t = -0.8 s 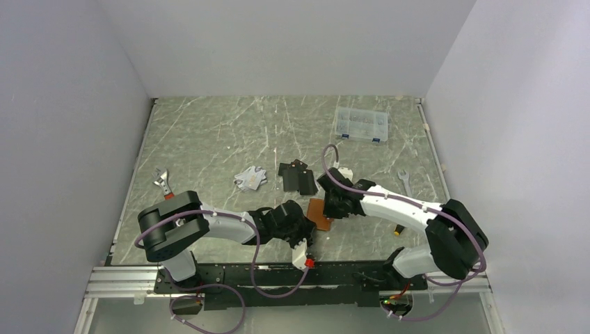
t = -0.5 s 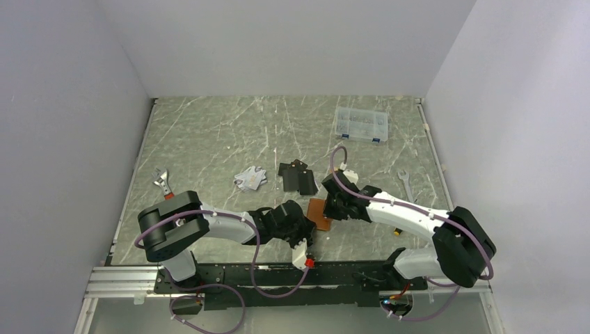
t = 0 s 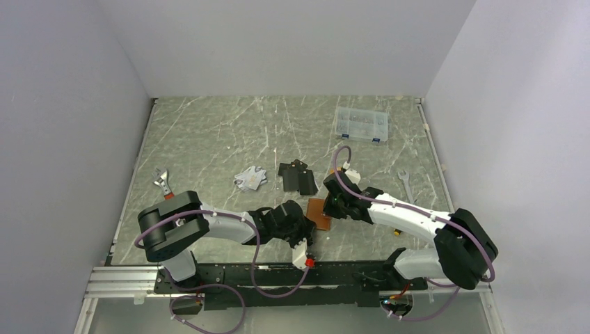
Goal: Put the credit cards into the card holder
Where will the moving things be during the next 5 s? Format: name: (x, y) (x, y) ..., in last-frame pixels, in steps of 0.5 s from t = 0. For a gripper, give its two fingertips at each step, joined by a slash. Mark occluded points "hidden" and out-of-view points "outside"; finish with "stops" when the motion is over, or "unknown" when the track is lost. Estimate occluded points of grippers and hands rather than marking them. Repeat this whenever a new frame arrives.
brown leather card holder: (320, 215) (320, 215) (320, 215) (319, 214) (319, 214) (321, 216) (324, 218) (331, 222) stops
robot's left gripper: (315, 225)/(315, 225) (315, 225)/(315, 225) (315, 225)/(315, 225) (314, 225)/(314, 225) (312, 213)/(312, 213) (282, 179)/(282, 179) (251, 156)/(251, 157) (225, 154)/(232, 163) (200, 145)/(221, 157) (197, 157)/(218, 164) (195, 158)/(217, 164)
robot's right gripper: (323, 210)/(323, 210) (323, 212)/(323, 212) (321, 211)/(321, 211) (322, 212)/(322, 212) (322, 213)/(322, 213) (325, 215)/(325, 215) (324, 216)/(325, 217) (316, 204)/(335, 211) (295, 151)/(319, 154) (375, 163)/(400, 172) (385, 167)/(410, 176)

